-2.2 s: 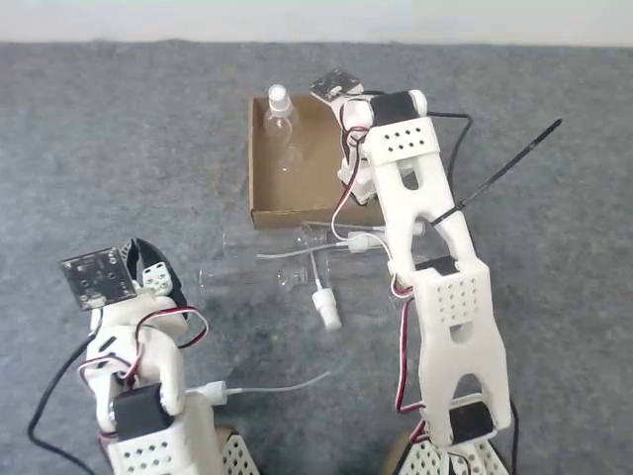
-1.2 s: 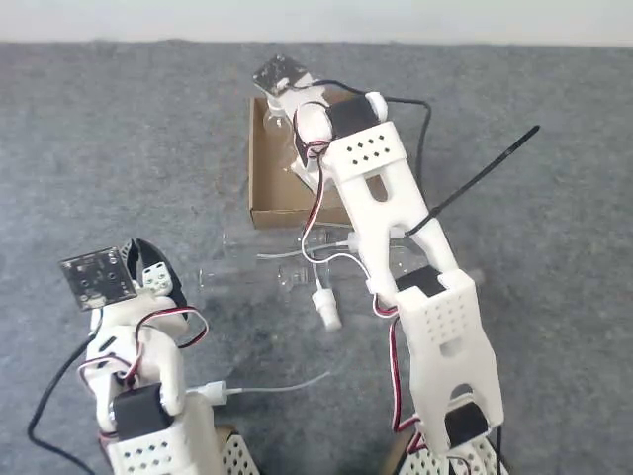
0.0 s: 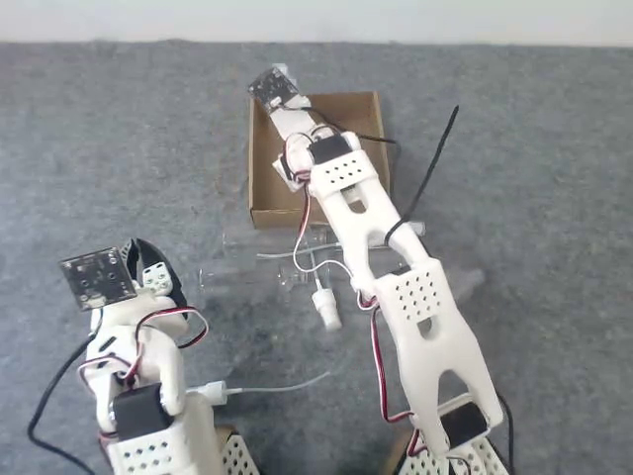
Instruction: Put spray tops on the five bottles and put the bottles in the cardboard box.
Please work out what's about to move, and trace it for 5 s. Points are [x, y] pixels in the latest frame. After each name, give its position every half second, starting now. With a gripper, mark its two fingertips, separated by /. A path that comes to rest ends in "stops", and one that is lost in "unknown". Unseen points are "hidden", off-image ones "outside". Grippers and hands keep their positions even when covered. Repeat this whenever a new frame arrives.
right gripper: [292, 158]/[302, 152] [290, 158]/[300, 152] [293, 163]/[303, 157] [295, 159]/[305, 153] [300, 154]/[310, 148] [308, 157]/[318, 151] [317, 172]/[327, 166] [349, 179]/[373, 171] [390, 215]/[432, 203] [401, 242]/[449, 233] [403, 265]/[455, 261]

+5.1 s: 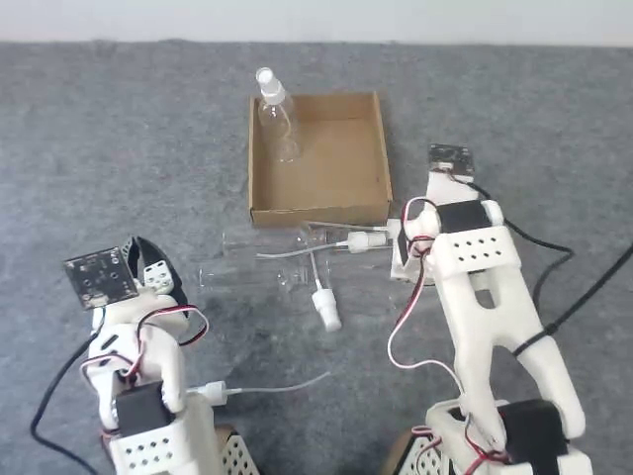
clear plastic bottle: [437, 294] [437, 294] [441, 295] [446, 297] [463, 294] [475, 290] [476, 290] [476, 290] [474, 288] [471, 284] [468, 275]
right gripper: [404, 269]/[456, 266] [413, 271]/[467, 282] [417, 281]/[472, 289] [420, 293]/[476, 294] [431, 293]/[489, 294] [445, 296]/[501, 291] [447, 297]/[504, 288] [445, 291]/[502, 284] [444, 286]/[499, 281] [440, 281]/[493, 280] [439, 273]/[490, 272]

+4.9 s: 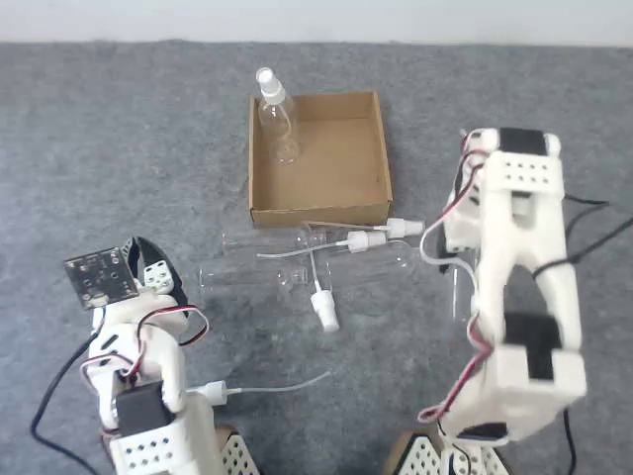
clear plastic bottle: [472, 273] [455, 284] [453, 269] [450, 253] [448, 237] [469, 230] stops
left gripper: [132, 237]/[139, 237] [132, 237]/[139, 237] [141, 236]/[148, 235] [150, 235]/[158, 234] [159, 234]/[167, 233] [215, 243]/[222, 244] [237, 247]/[248, 250] [291, 289]/[322, 299] [297, 295]/[327, 303] [304, 302]/[332, 307] [310, 305]/[331, 310]
right gripper: [443, 271]/[494, 271] [420, 281]/[475, 276] [421, 267]/[474, 262] [422, 252]/[474, 247] [422, 237]/[474, 233] [443, 224]/[493, 229] stops

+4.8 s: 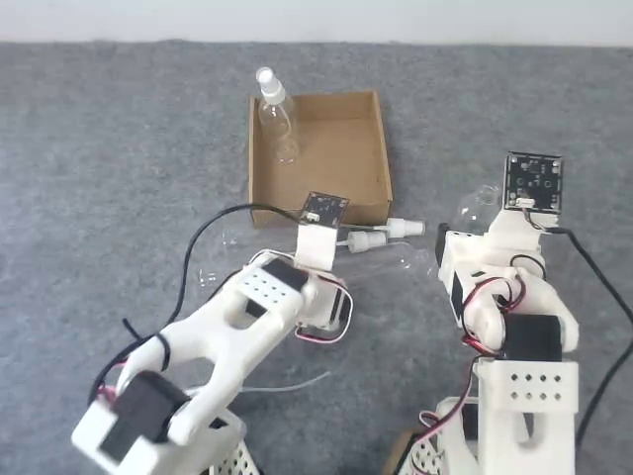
white spray top with tube: hidden hidden [321, 277] [283, 239] [202, 210] [161, 213] [155, 231] [148, 248] [152, 254] [155, 259] [155, 259]
white spray top with tube: [344, 244] [349, 236] [358, 221] [404, 234] [426, 243] stops
white spray top with tube: [385, 228] [387, 223] [390, 215] [387, 220] stops
left gripper: [308, 306]/[334, 310] [310, 298]/[332, 303] [312, 288]/[333, 293] [269, 254]/[295, 257] [192, 229]/[221, 223] [154, 229]/[181, 217] [146, 236]/[170, 222] [139, 243]/[158, 228] [129, 247]/[170, 224] [119, 249]/[179, 224] [114, 243]/[176, 240]

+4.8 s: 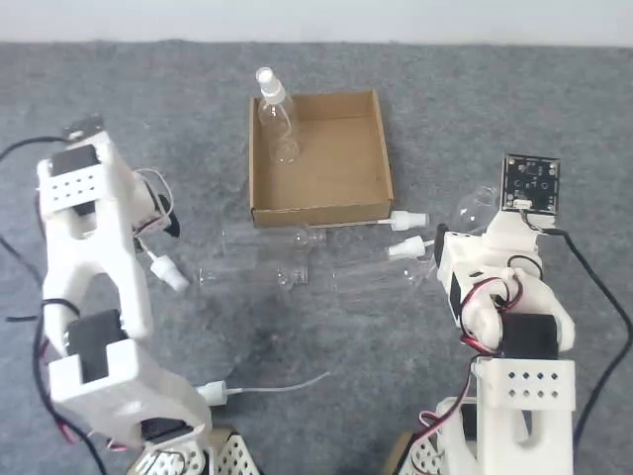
white spray top with tube: [155, 259] [155, 259] [155, 259] [155, 259] [155, 259] [157, 259] [162, 255] [169, 247] stops
left gripper: [115, 247]/[177, 236] [113, 236]/[175, 246] [117, 213]/[160, 250] [115, 212]/[131, 263] [134, 224]/[137, 277] [160, 237]/[155, 287] [167, 239]/[164, 283] [162, 236]/[167, 272] [139, 228]/[159, 270] [154, 227]/[156, 277] [178, 235]/[173, 283]

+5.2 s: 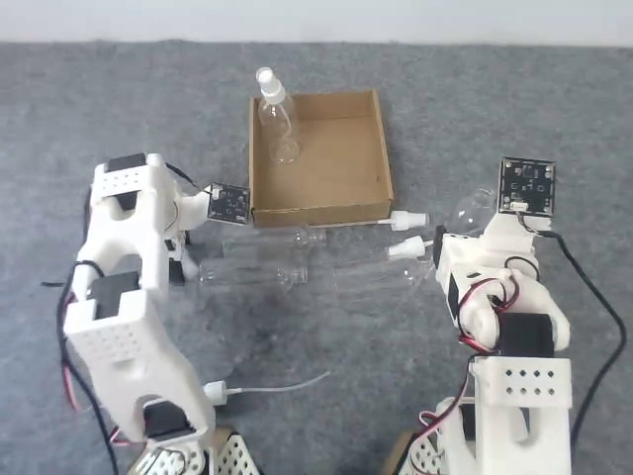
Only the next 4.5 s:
clear plastic bottle: [464, 235] [464, 235] [464, 235] [464, 235] [464, 235] [464, 235] [464, 235] [461, 231] [457, 228] [453, 224]
white spray top with tube: [172, 248] [163, 257] [154, 267] [152, 276] [149, 276] [140, 269] [105, 259] [94, 256] [91, 254] [87, 252]
left gripper: [188, 238]/[179, 285] [168, 242]/[170, 287] [148, 246]/[160, 288] [149, 250]/[164, 293] [159, 258]/[170, 290] [154, 258]/[163, 283] [131, 241]/[140, 264] [114, 224]/[128, 240] [99, 207]/[118, 217] [84, 191]/[109, 193]
right gripper: [440, 228]/[490, 233] [440, 228]/[490, 233] [440, 228]/[490, 233] [440, 228]/[490, 233] [440, 228]/[490, 233] [440, 228]/[490, 233] [440, 228]/[490, 233] [434, 225]/[487, 229] [427, 222]/[483, 226] [420, 219]/[480, 222]

